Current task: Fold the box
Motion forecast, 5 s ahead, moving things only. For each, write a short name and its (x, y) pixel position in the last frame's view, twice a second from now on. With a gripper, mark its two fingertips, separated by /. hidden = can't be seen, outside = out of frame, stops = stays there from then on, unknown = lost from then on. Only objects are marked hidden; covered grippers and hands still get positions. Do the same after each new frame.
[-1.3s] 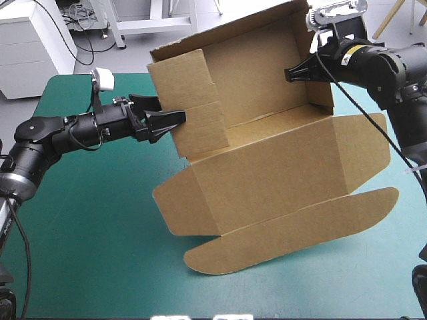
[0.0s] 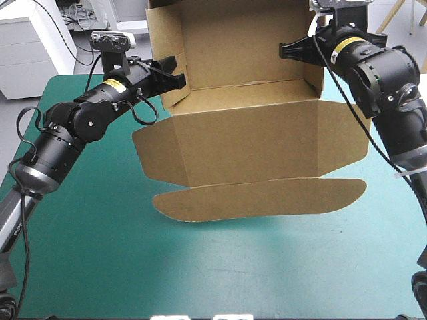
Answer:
brown cardboard box: (248, 112) (239, 152) (230, 191) (224, 216) (223, 216) (222, 215) (222, 215) (222, 215) (222, 215) (220, 215) (230, 218)
left gripper: (168, 63)/(175, 60) (166, 96)/(172, 93) (164, 128)/(169, 127) (155, 148)/(160, 147) (136, 144)/(140, 145) (117, 140)/(121, 142) (103, 158)/(106, 161) (97, 214)/(100, 217) (100, 246)/(103, 249) (106, 253)/(109, 256) (107, 253)/(110, 256)
right gripper: (310, 47)/(317, 47) (293, 81)/(300, 81) (276, 115)/(282, 115) (265, 132)/(272, 131) (263, 117)/(274, 117) (261, 102)/(275, 103) (258, 95)/(276, 95) (252, 101)/(275, 101) (247, 124)/(277, 121) (253, 147)/(272, 143) (262, 141)/(269, 140)

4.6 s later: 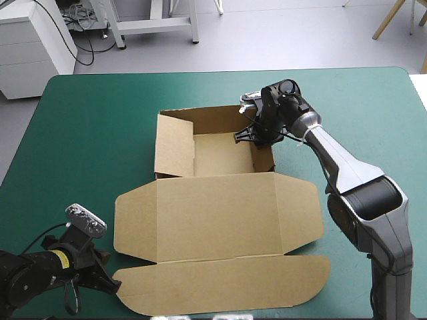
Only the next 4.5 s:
brown cardboard box: (220, 216) (238, 217) (320, 181) (358, 178) stops
left gripper: (106, 253)/(109, 256) (107, 253)/(110, 256) (106, 255)/(109, 257) (107, 252)/(111, 254) (107, 251)/(111, 254) (106, 254)/(109, 257) (103, 246)/(107, 249) (91, 261)/(95, 264) (95, 269)/(99, 271) (96, 272)/(100, 275)
right gripper: (259, 145)/(267, 144) (268, 139)/(274, 137) (364, 113)/(371, 113) (422, 114)/(426, 117) (418, 113)/(426, 119) outside (339, 118)/(367, 117) (344, 215)/(366, 210) (347, 252)/(355, 248) (348, 265)/(352, 261)

